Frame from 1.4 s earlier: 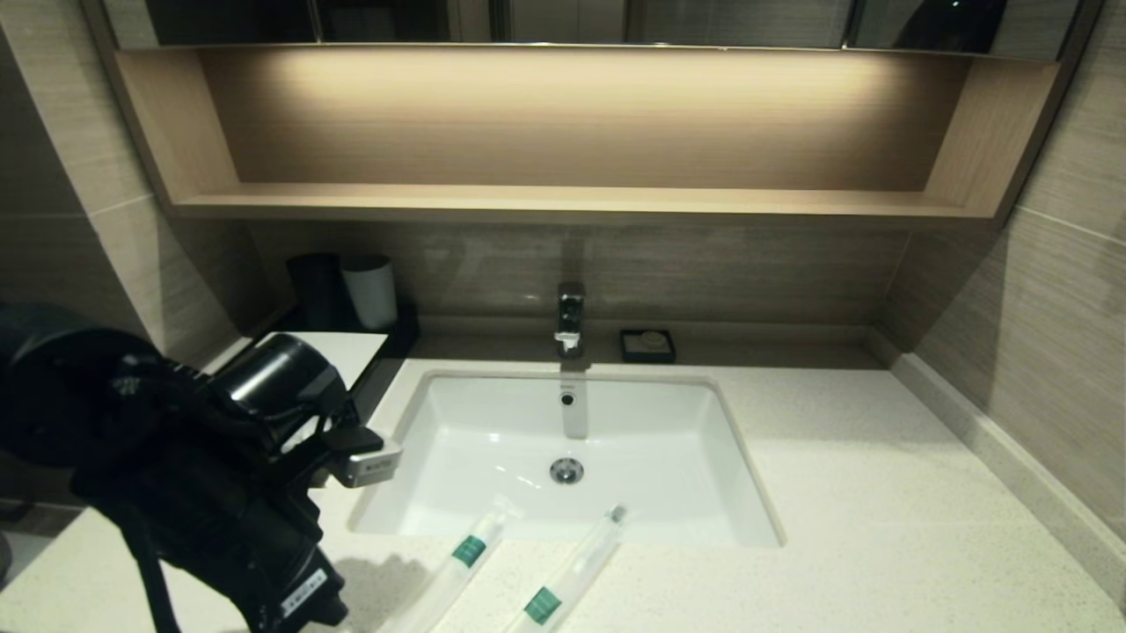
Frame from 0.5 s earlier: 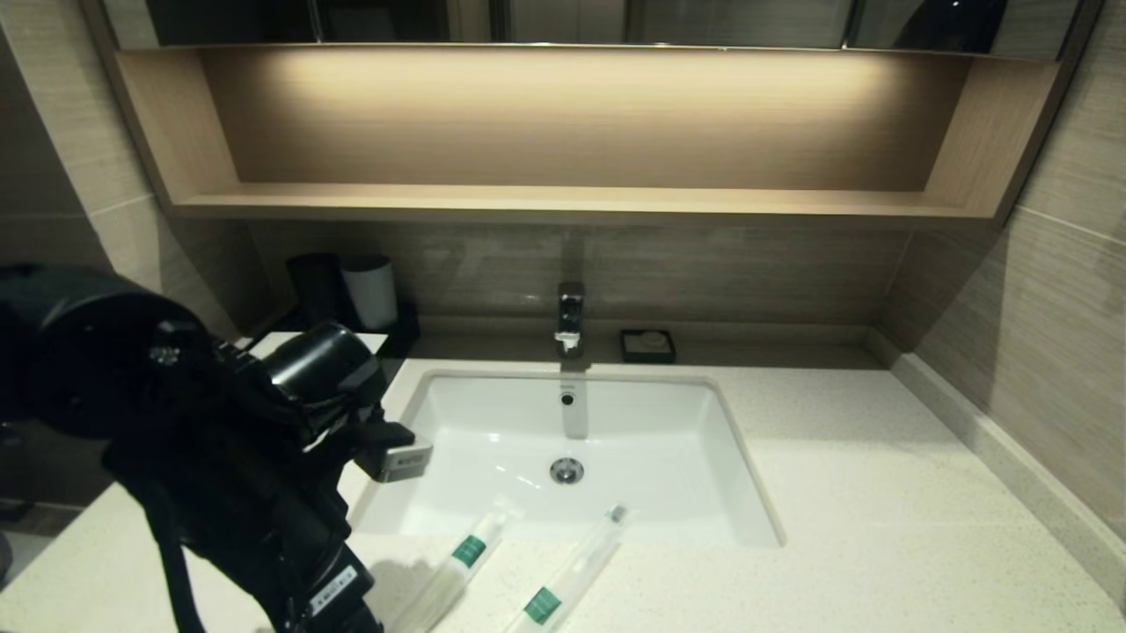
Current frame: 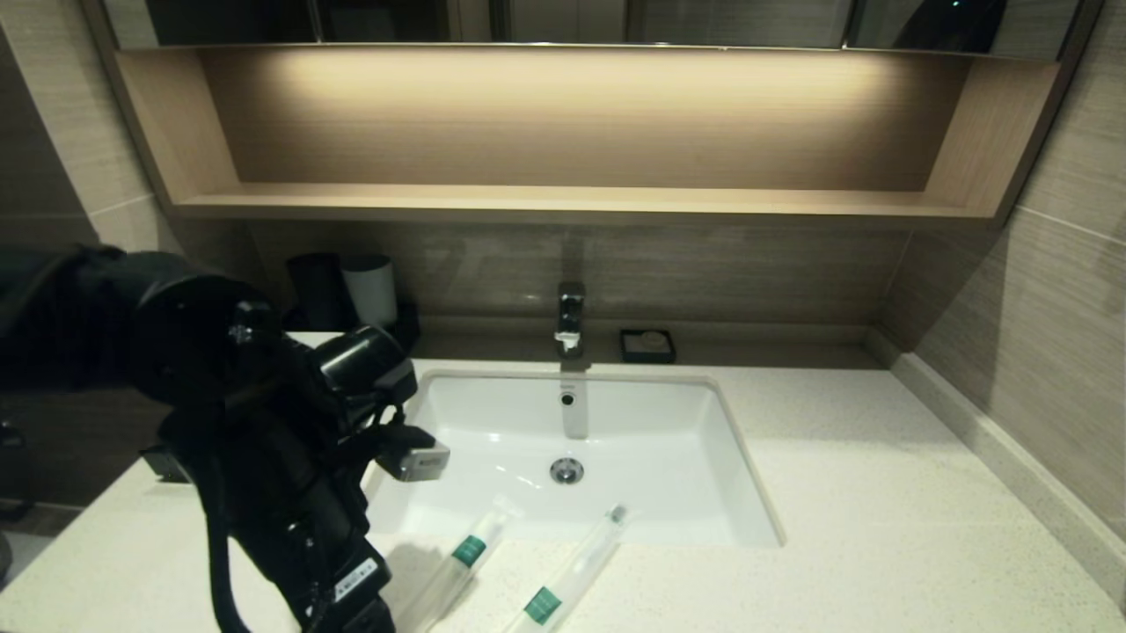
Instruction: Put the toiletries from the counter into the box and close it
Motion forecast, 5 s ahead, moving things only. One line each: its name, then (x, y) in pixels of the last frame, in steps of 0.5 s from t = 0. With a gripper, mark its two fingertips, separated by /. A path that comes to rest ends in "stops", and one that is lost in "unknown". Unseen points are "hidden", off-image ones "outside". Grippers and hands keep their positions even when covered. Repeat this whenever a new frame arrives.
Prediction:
robot's left gripper: (329, 584)/outside (330, 583)/outside (323, 583)/outside (344, 582)/outside (346, 583)/outside (344, 578)/outside (322, 577)/outside (302, 585)/outside (292, 591)/outside (297, 585)/outside (301, 590)/outside

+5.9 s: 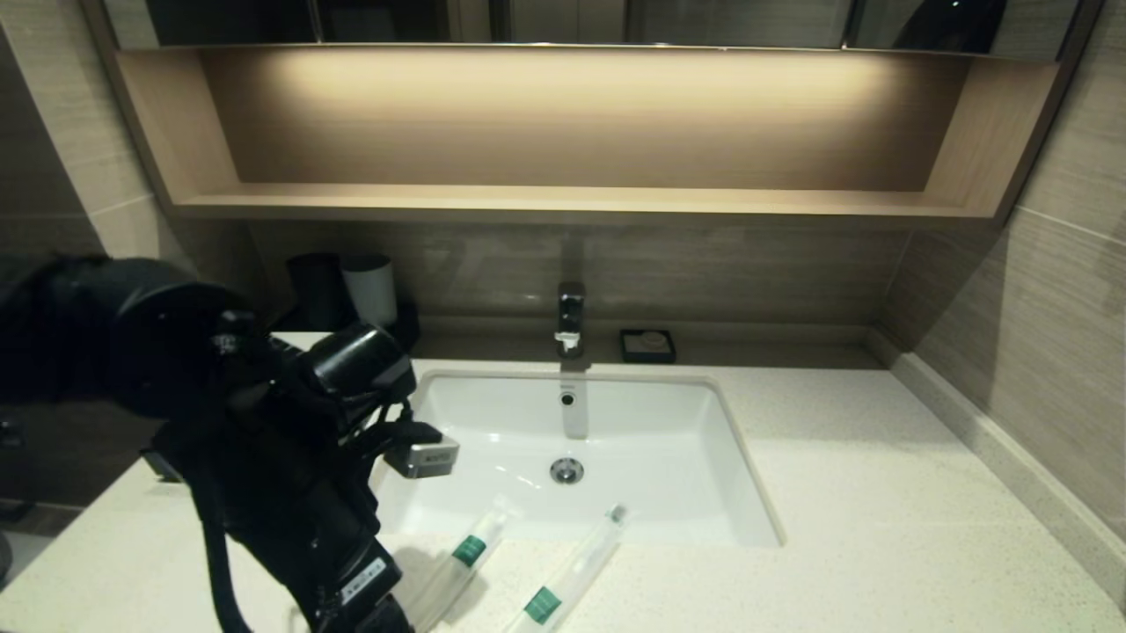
clear toiletry packet with green label: (440, 587) (440, 587) (440, 587) (440, 587) (440, 587) (440, 587) (440, 587) (440, 587) (440, 587) (426, 586) (407, 578)
robot's left gripper: (352, 581)/outside (388, 543)/(448, 616) (419, 509)/(484, 566) (428, 508)/(490, 565) (442, 499)/(502, 557) (451, 494)/(509, 551) (450, 496)/(508, 555) (453, 498)/(510, 556) (457, 504)/(505, 555) (473, 528)/(479, 534) (469, 519)/(475, 525)

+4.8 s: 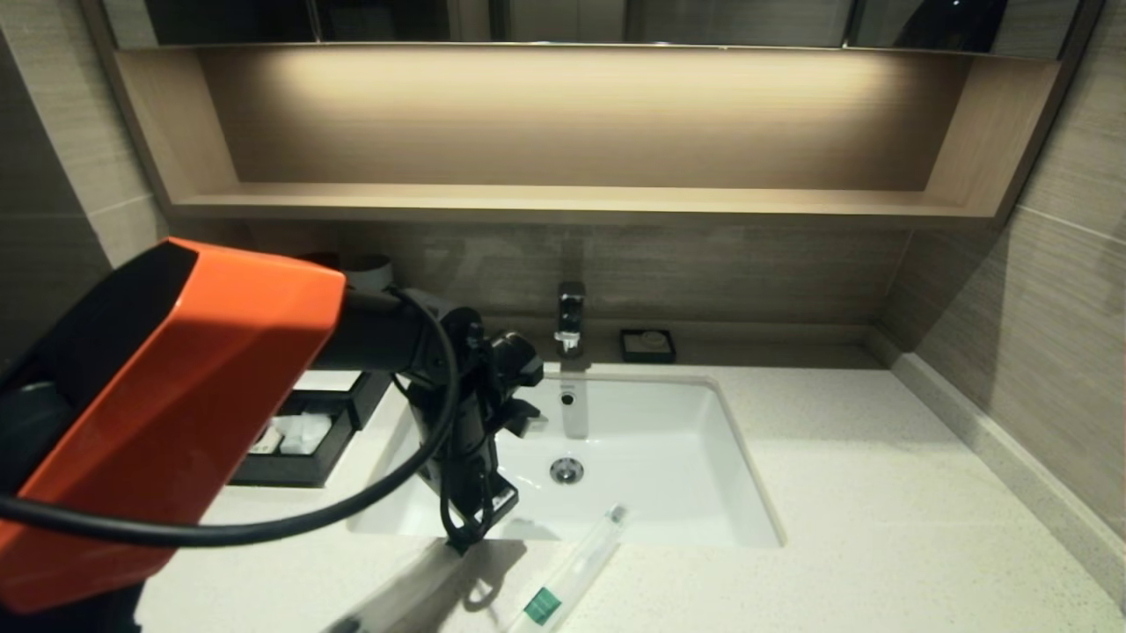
clear toiletry packet with green label: (417, 586) (392, 566) (323, 520) (279, 499) (239, 482) (227, 472) (220, 480) stops
robot's left gripper: (471, 525)/(476, 530) (457, 496)/(463, 501) (375, 433)/(383, 436) (275, 397)/(285, 398) (254, 406)/(263, 406) (230, 406)/(240, 405) (227, 419)/(236, 418) (230, 423)/(239, 423) (222, 425)/(232, 425) (219, 427)/(228, 426) (228, 430)/(237, 429)

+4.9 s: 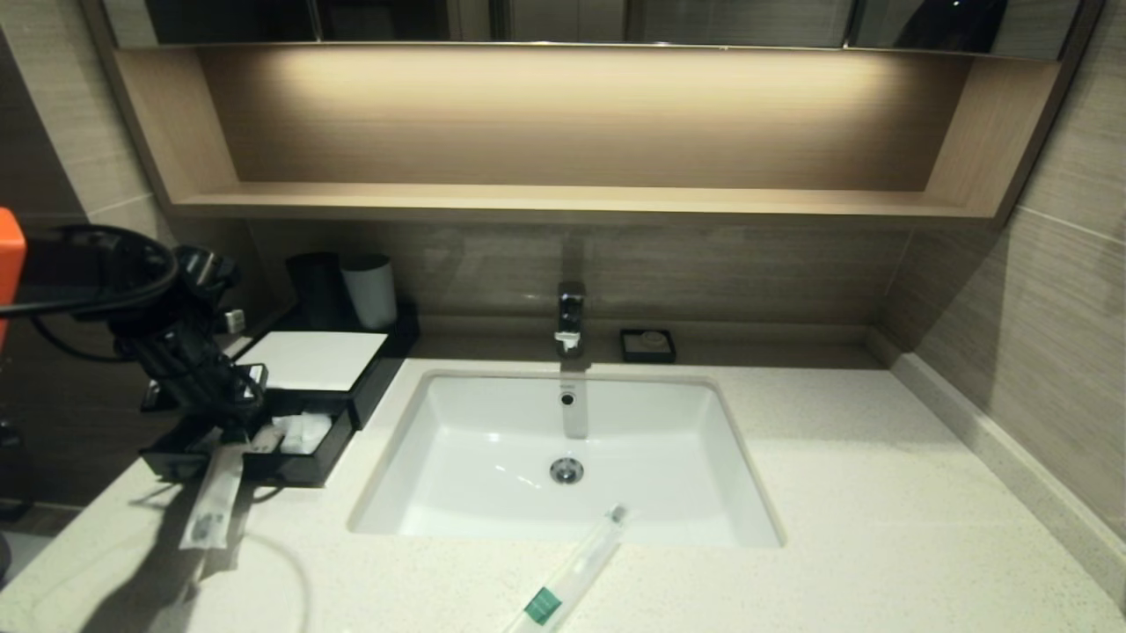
robot's left gripper: (225, 428)/(234, 427) (232, 426)/(241, 425) (237, 423)/(246, 422) (239, 425)/(247, 424) (240, 421)/(249, 420) (216, 416)/(271, 410) (187, 391)/(270, 383) (152, 410)/(257, 397) (136, 455)/(251, 438) (144, 475)/(257, 457) (151, 493)/(261, 474)

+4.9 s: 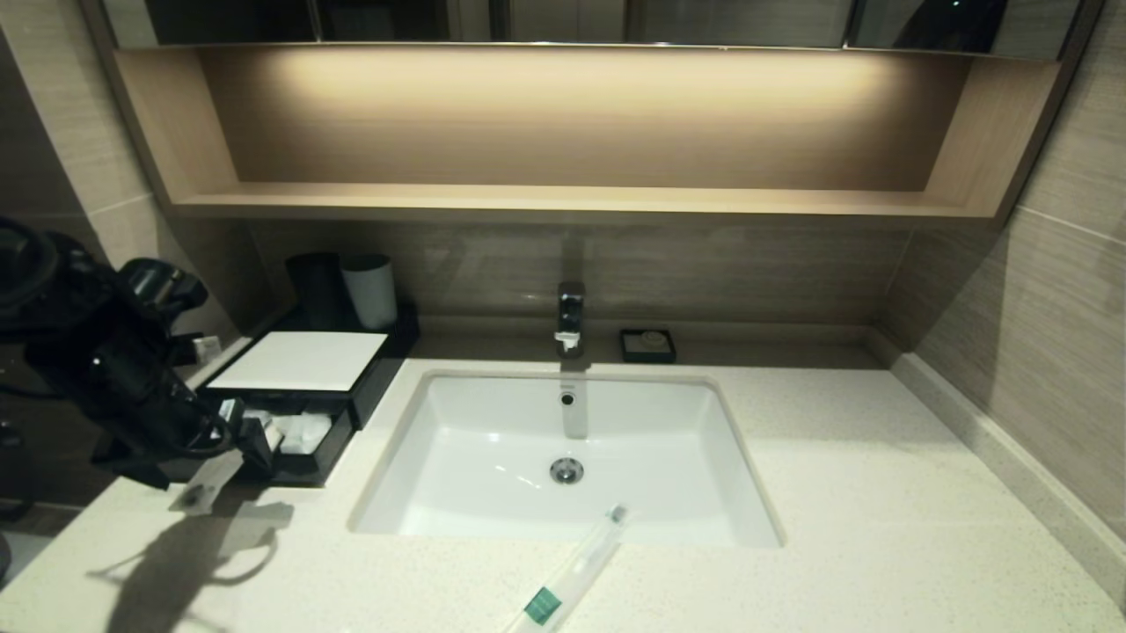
clear toiletry packet with green label: (220, 462) (220, 462) (224, 462) (231, 454) (224, 439) (214, 432) stops
robot's left gripper: (150, 488)/(261, 470) (149, 500)/(259, 481) (178, 501)/(231, 491) (203, 490)/(205, 489) (195, 459)/(198, 459) (185, 452)/(188, 452) (193, 438)/(195, 438) (199, 428)/(201, 428) (206, 425)/(208, 425) stops

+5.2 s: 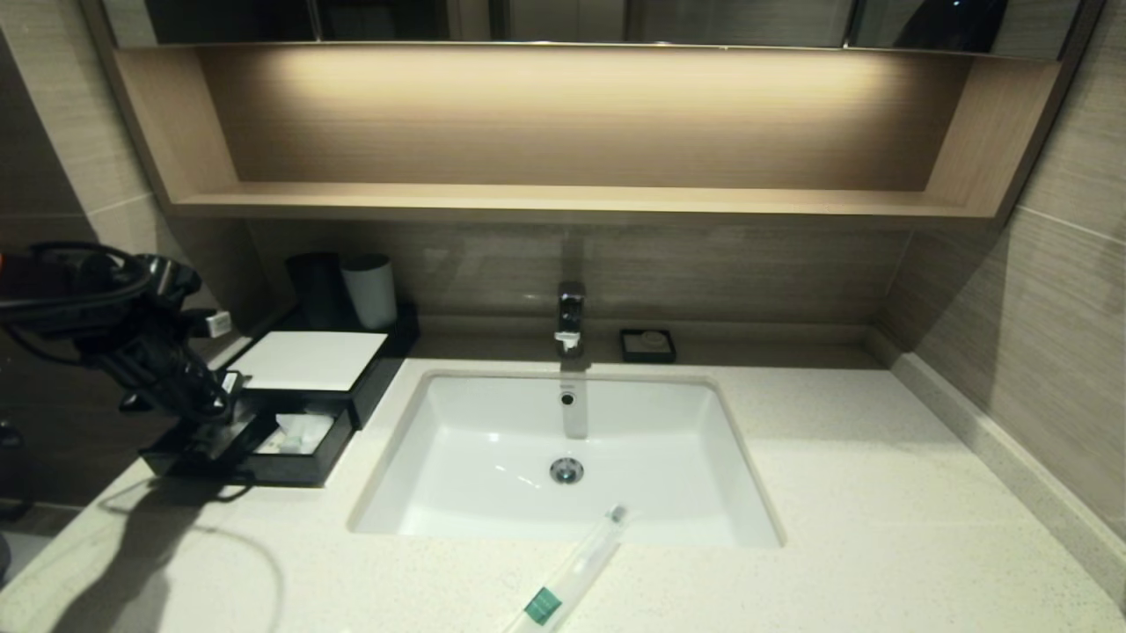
robot's left gripper: (203, 426)/(220, 426) (172, 414)/(236, 415) (160, 396)/(243, 396) (208, 386)/(264, 386) (320, 420)/(322, 421) (379, 489)/(381, 491) (413, 557)/(414, 559) (455, 594)/(456, 596) (491, 607)/(492, 610) (490, 621)/(492, 624) (482, 602)/outside

